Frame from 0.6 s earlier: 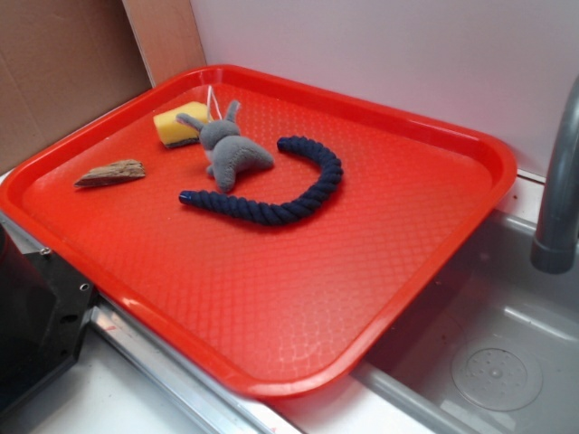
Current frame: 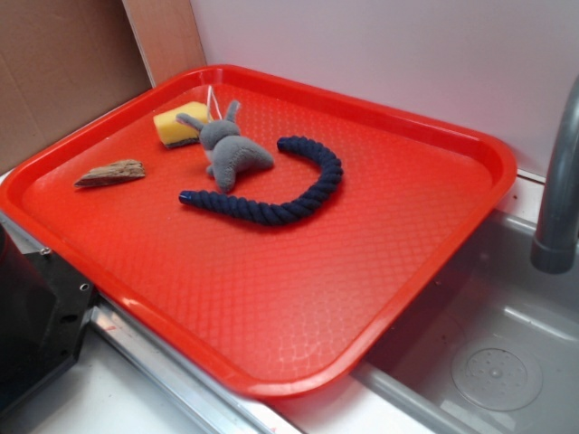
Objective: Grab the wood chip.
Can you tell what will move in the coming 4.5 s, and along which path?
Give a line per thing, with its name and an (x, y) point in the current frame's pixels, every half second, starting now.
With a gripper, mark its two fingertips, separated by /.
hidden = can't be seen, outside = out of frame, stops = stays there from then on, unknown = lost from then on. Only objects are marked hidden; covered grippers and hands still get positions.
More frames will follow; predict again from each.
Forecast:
brown wood chip: (112, 174) (112, 174) (112, 174) (112, 174) (112, 174) (112, 175) (105, 169) (96, 162) (108, 100) (121, 40)
robot's right gripper: outside outside/(27, 8) (36, 36)/(55, 68) (91, 89)/(106, 121) (108, 129)/(121, 163) (111, 160)/(122, 194) (120, 165)/(126, 185) (108, 167)/(114, 185) (104, 91)/(122, 107) (134, 30)/(161, 40)

